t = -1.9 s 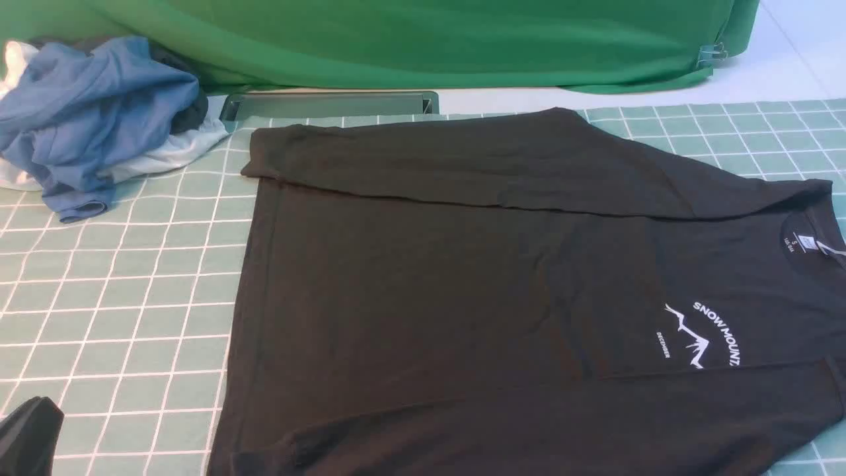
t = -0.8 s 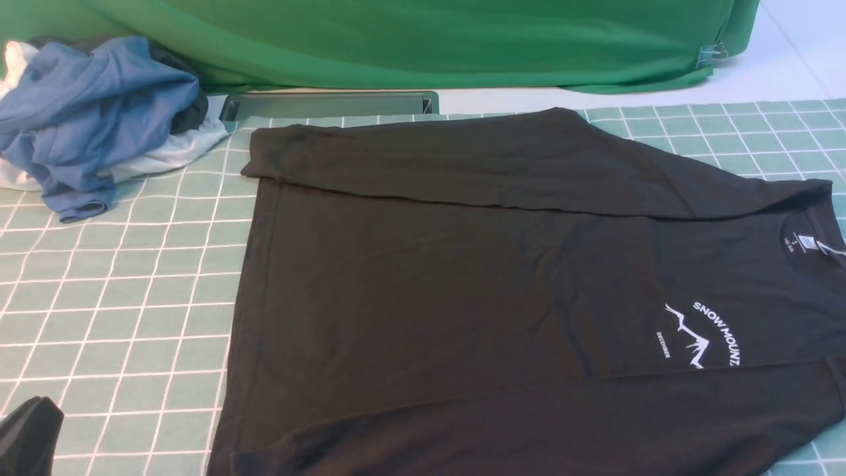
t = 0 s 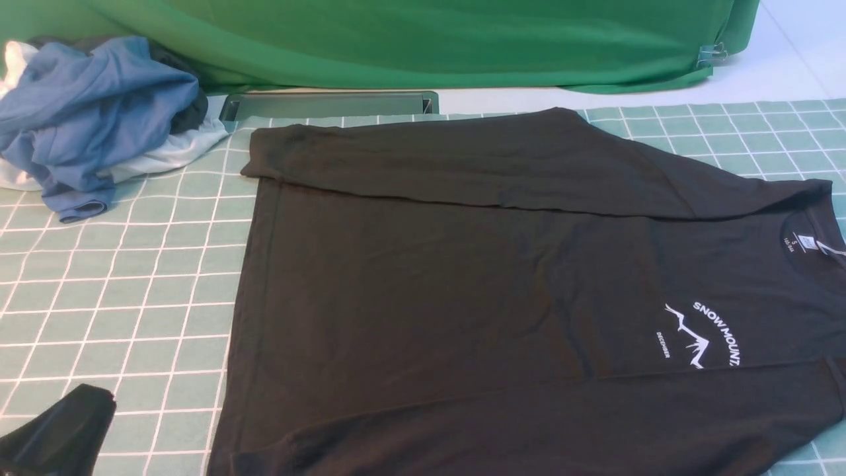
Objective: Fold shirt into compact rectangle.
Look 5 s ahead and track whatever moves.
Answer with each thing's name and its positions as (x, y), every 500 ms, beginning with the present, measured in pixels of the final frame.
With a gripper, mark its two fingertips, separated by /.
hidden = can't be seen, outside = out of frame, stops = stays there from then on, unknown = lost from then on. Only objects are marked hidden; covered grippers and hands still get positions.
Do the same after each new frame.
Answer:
dark long-sleeve shirt: (513, 317) (513, 317) (513, 317) (513, 317) (513, 317) (513, 317) (513, 316) (510, 309) (502, 296) stops
robot's left gripper: (100, 402)/(99, 401) outside (203, 468)/(205, 467) (231, 447)/(255, 440) (231, 468)/(274, 454) (252, 470)/(286, 458) (250, 439)/(252, 438) (258, 247)/(261, 246) (264, 241)/(267, 239) (213, 158)/(242, 137) (241, 161)/(261, 150)

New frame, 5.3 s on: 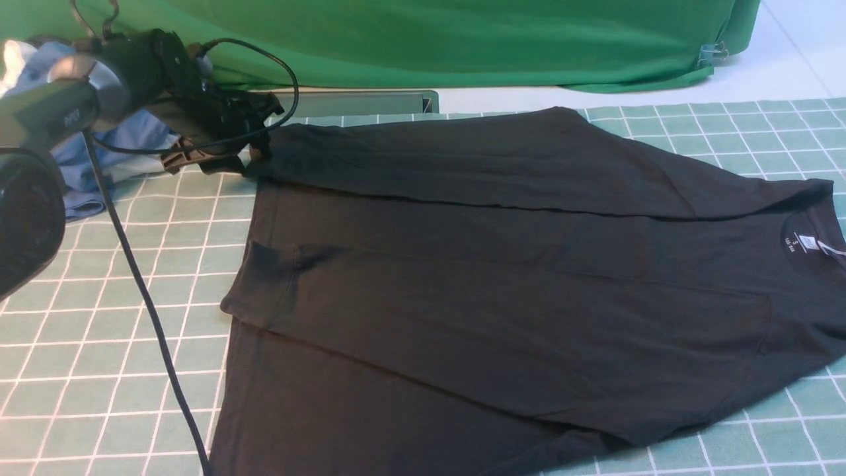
robot's left gripper: (242, 165)/(266, 153) (264, 167)/(267, 166) (244, 80)/(247, 78) (236, 124)/(239, 123) (208, 271)/(212, 270) (200, 331)/(224, 322) (156, 349)/(211, 328) outside/(195, 462) outside outside outside
robot's right gripper: outside outside outside outside outside (830, 239)/outside (826, 249)/outside (821, 265)/outside (805, 326)/(809, 326) (798, 329)/(803, 328) (790, 330)/(799, 329)

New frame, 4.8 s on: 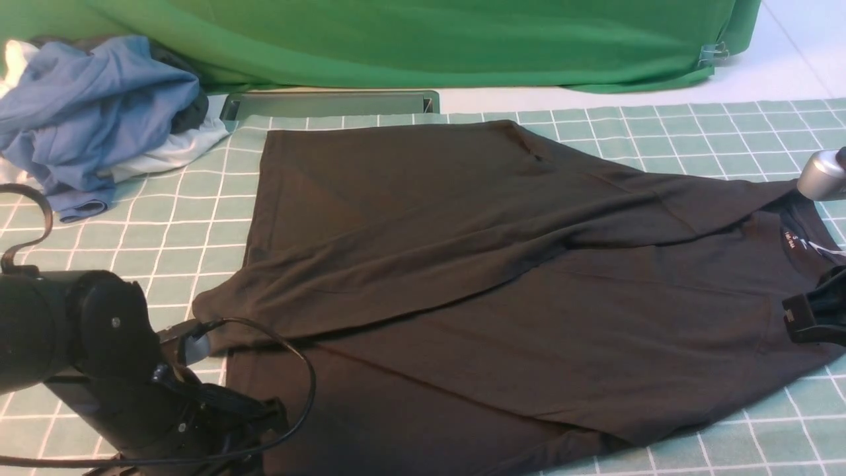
dark long-sleeve shirt: (502, 299) (502, 299) (503, 299) (503, 299) (507, 301) (516, 311) (532, 327) (535, 331) (535, 331) (535, 329) (526, 283)
robot's left gripper: outside outside outside outside (239, 459)/(241, 458) outside outside outside outside outside (243, 320)/(246, 318)
robot's right gripper: (797, 329)/(803, 328) (703, 412)/(731, 394) outside/(656, 432) outside/(682, 416) (678, 439)/(692, 400) outside (737, 460)/(741, 453) (729, 454)/(732, 448) (728, 454)/(732, 448) (737, 455)/(741, 449) (697, 335)/(703, 331)

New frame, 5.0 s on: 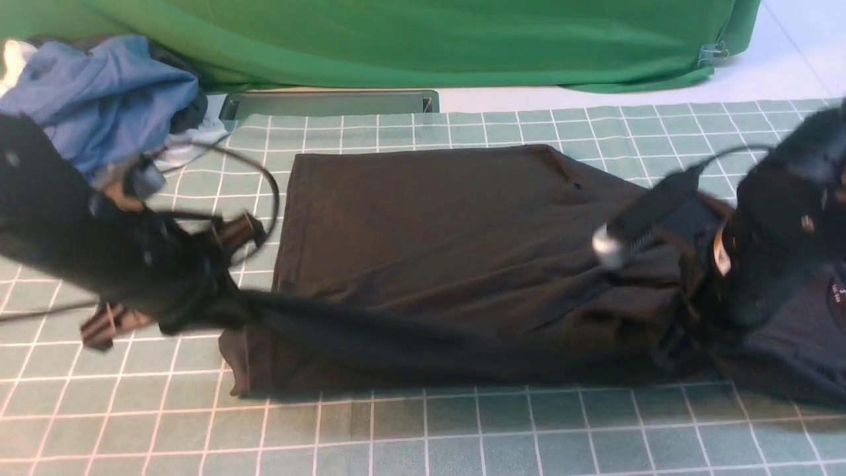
dark long-sleeve shirt: (526, 283) (531, 249) (531, 223) stops
robot's left gripper: (243, 320)/(246, 318) (266, 207)/(268, 205) (281, 144)/(282, 143) (271, 129)/(291, 117) (368, 209)/(370, 208) (361, 115)/(362, 114) (327, 34)/(328, 33) (335, 82)/(336, 81) (329, 89)/(331, 88) (287, 166)/(289, 165) (275, 256)/(315, 243)
robot's right gripper: (697, 335)/(703, 331) (650, 214)/(656, 211) (618, 170)/(626, 166) (625, 145)/(656, 132) (710, 105)/(712, 104) (702, 100)/(704, 99) (829, 202)/(833, 202) (841, 260)/outside outside outside (837, 201)/outside

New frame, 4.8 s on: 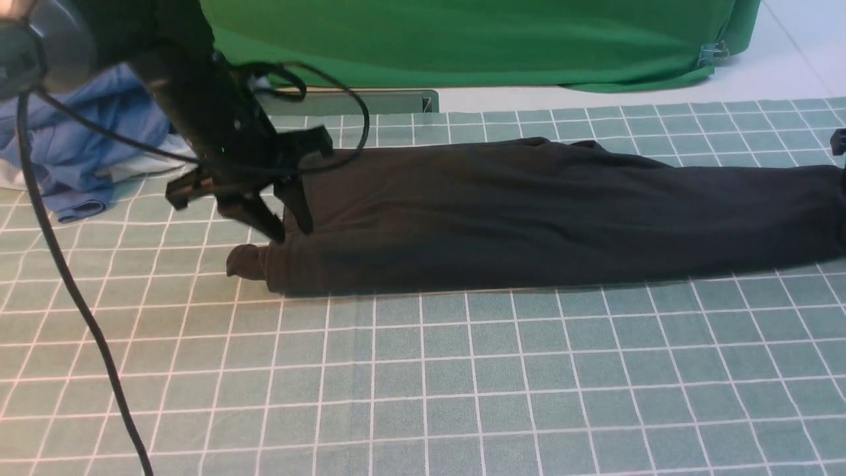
dark long-sleeve shirt: (534, 218) (534, 220) (534, 221) (534, 221) (534, 222) (534, 222) (534, 222) (529, 233) (537, 278) (545, 323) (568, 331)
robot's left gripper: (284, 231)/(304, 225) (282, 278)/(335, 258) (287, 296)/(325, 282) (282, 292)/(286, 291) (244, 296)/(246, 296) (221, 255)/(265, 243) (270, 287)/(322, 266) (277, 295)/(286, 291) (238, 344)/(249, 339) (271, 366)/(283, 362) (316, 379)/(353, 370)
robot's right gripper: outside (823, 228)/outside (828, 231)/outside (836, 242)/(840, 242) (835, 249)/(839, 249) (833, 248)/(837, 248) (833, 248)/(837, 248) (832, 253)/(836, 253) outside outside outside

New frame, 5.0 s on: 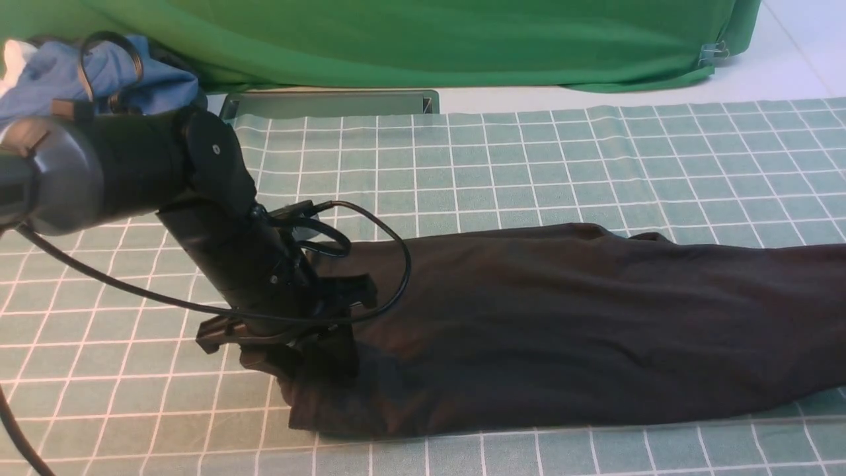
dark long-sleeve shirt: (568, 331) (581, 327) (582, 323) (527, 329) (511, 333) stops
robot's left gripper: (316, 379)/(353, 370) (267, 307)/(323, 292) (233, 205)/(275, 190) (206, 171)/(208, 170) (208, 171)/(210, 169) (205, 172)/(213, 168) (204, 173)/(213, 168) (203, 173)/(214, 168) (200, 174)/(212, 168) (196, 175)/(211, 169) (192, 176)/(210, 169)
robot's right gripper: outside outside outside (506, 197)/(510, 197) (331, 305)/(388, 294) (529, 97)/(533, 95) outside (834, 197)/(839, 191) (824, 206)/(834, 195) outside outside

